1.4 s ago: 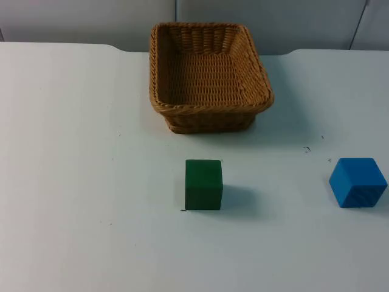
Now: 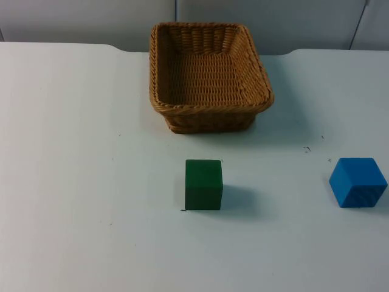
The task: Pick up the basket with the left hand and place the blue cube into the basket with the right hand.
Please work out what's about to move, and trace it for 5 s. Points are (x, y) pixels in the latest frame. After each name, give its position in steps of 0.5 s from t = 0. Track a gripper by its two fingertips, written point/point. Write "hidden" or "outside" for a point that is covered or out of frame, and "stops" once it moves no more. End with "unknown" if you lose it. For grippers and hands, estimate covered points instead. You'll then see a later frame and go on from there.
brown wicker basket: (209, 78) (209, 78) (209, 78) (209, 78) (209, 78) (209, 78) (209, 78) (212, 82) (203, 76) (170, 67) (113, 67)
left gripper: outside outside outside outside (78, 42)/(135, 22) (115, 72)/(165, 54) (136, 93)/(180, 77) (149, 94)/(173, 87) (145, 78)/(156, 77) (106, 67)/(120, 66) (35, 72)/(55, 68)

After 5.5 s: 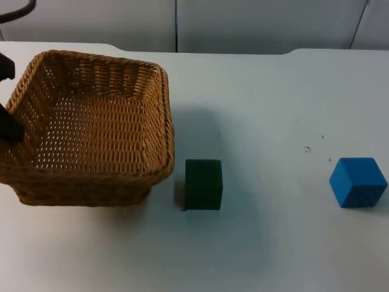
brown wicker basket: (85, 129) (83, 102) (83, 102) (83, 102) (83, 102) (83, 102) (84, 102) (84, 103) (86, 104) (87, 103) (88, 101)
blue cube: (358, 182) (358, 182) (358, 182) (358, 182) (358, 182) (356, 177) (372, 84) (317, 1) hidden hidden (115, 89)
left gripper: (3, 142)/(21, 136) (0, 120)/(15, 114) (0, 120)/(15, 114) (0, 120)/(15, 114) (0, 120)/(15, 114) (0, 120)/(15, 114) (0, 120)/(16, 114) (0, 121)/(16, 115) (0, 122)/(18, 115) (1, 121)/(19, 115) (2, 119)/(21, 113)
right gripper: outside (351, 123)/(388, 127) (337, 144)/(388, 146) (326, 175)/(388, 174) (327, 184)/(387, 181) (332, 179)/(379, 175) (350, 85)/(386, 79) outside outside outside (95, 99)/(143, 78)

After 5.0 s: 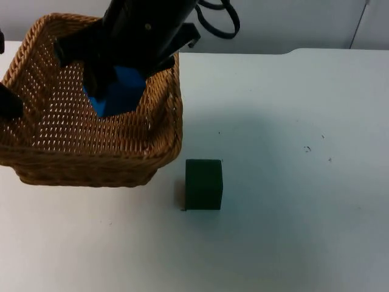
brown wicker basket: (88, 101) (86, 107) (86, 107) (86, 107) (86, 107) (82, 105) (77, 108) (71, 129) (76, 139) (70, 141) (65, 142)
blue cube: (115, 89) (115, 103) (117, 108) (115, 107) (114, 107) (110, 106) (106, 110) (104, 131) (108, 135) (102, 137) (97, 138)
left gripper: (2, 119)/(21, 113) (2, 122)/(20, 116) (2, 123)/(20, 117) (2, 123)/(20, 117) (1, 122)/(19, 116) (0, 121)/(16, 115) (0, 123)/(14, 117) (0, 143)/(12, 137) (6, 160)/(20, 155) (1, 168)/(13, 163) (0, 169)/(7, 164)
right gripper: (95, 99)/(143, 78) (96, 113)/(142, 92) (85, 122)/(145, 102) (67, 96)/(140, 72) (69, 40)/(146, 21) outside (69, 1)/(149, 0) outside outside outside outside

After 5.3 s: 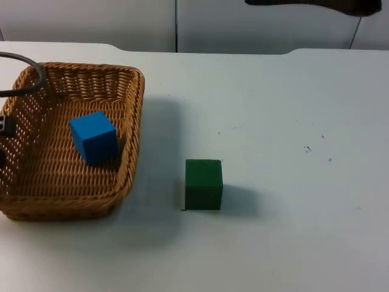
left gripper: (0, 170)/(4, 164) (0, 172)/(12, 156) (0, 120)/(11, 99) outside outside outside outside outside outside outside outside

